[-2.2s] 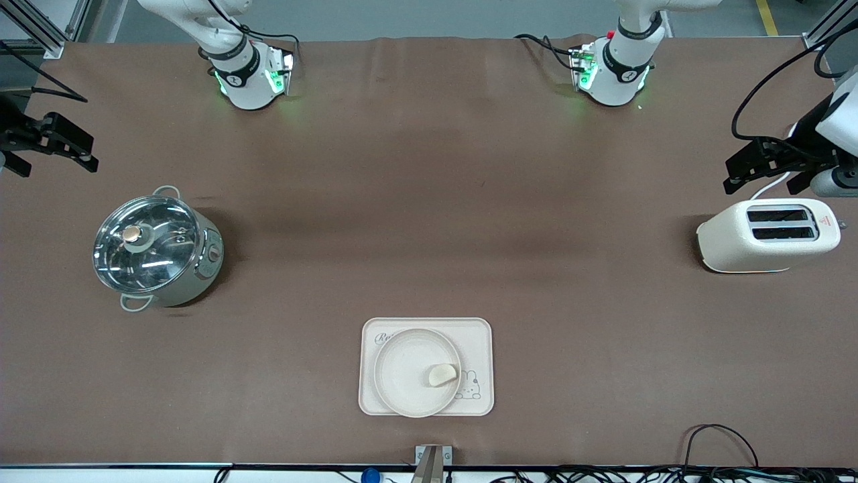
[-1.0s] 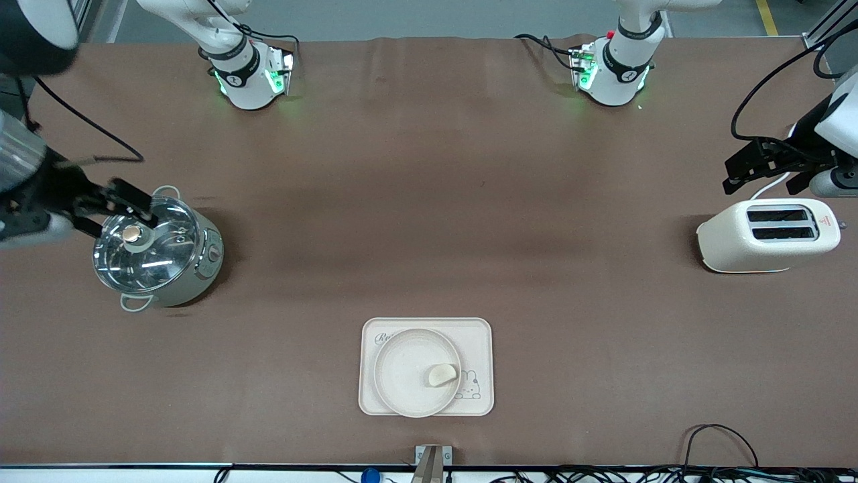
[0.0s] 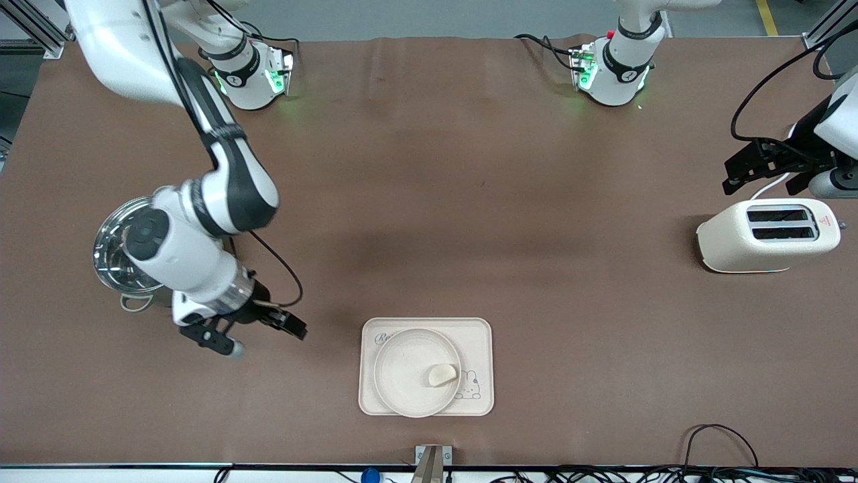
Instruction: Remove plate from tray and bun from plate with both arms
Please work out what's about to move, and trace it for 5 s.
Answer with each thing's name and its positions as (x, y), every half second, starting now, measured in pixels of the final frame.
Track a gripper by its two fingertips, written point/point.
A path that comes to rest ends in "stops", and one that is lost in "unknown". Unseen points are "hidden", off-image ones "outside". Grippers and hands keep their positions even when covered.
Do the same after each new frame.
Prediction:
round cream plate: (417, 372) (417, 372) (417, 372) (417, 372) (417, 372) (417, 372) (418, 367) (421, 362) (436, 349) (447, 302) (435, 271)
small white bun: (442, 374) (442, 374) (442, 374) (442, 374) (442, 374) (442, 374) (443, 368) (446, 360) (462, 350) (471, 303) (456, 271)
robot's right gripper: (268, 321)/(302, 335) (337, 341)/(367, 354) (350, 348)/(379, 361) (349, 357)/(379, 364) (364, 356)/(386, 358) (373, 358)/(384, 359) (378, 360)/(380, 360) (378, 362)/(380, 362) (394, 354)/(395, 354) (407, 296)/(408, 296) (394, 269)/(395, 269)

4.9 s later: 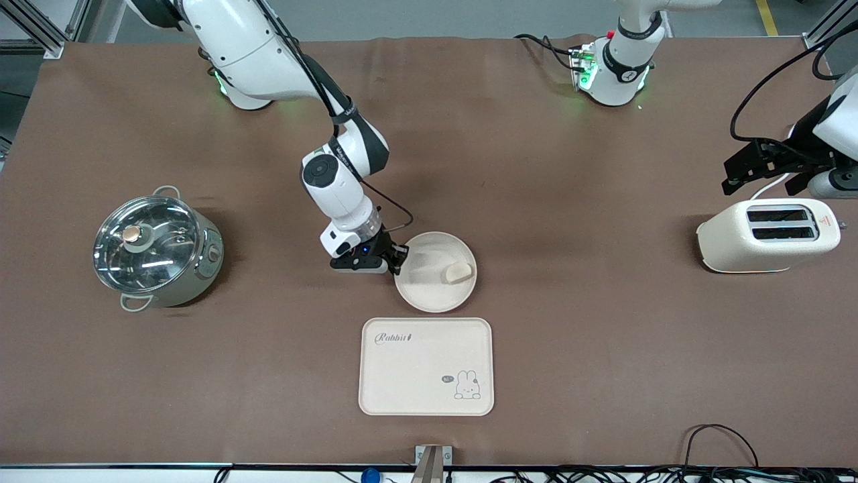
small white bun: (457, 272) (453, 267) (452, 266) hidden hidden hidden hidden hidden (606, 306) stops
robot's left gripper: (727, 190)/(785, 191) (725, 190)/(783, 190) (611, 206)/(664, 209) (476, 256)/(519, 262) (433, 260)/(470, 271) (430, 259)/(462, 270) (437, 261)/(455, 268) (477, 275)/(481, 276) (596, 296)/(599, 297) (585, 297)/(603, 303) (584, 301)/(619, 311)
robot's right gripper: (396, 272)/(397, 272) (388, 266)/(395, 265) (368, 255)/(400, 256) (310, 260)/(348, 264) (154, 243)/(200, 244) (30, 203)/(82, 208) outside/(39, 191) (23, 179)/(79, 185) (29, 179)/(84, 185) stops

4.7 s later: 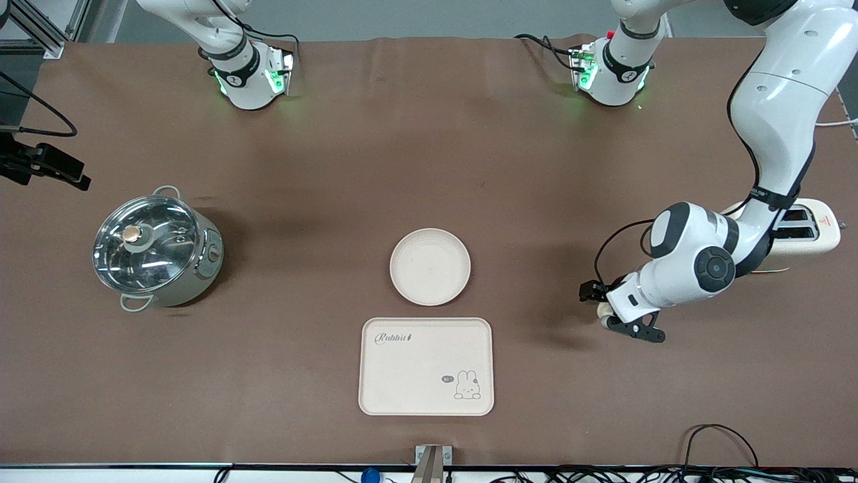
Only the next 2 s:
robot's left gripper: (583, 298)/(611, 307) (588, 303)/(623, 314) (636, 295)/(683, 308) (673, 243)/(730, 251) (720, 181)/(781, 184)

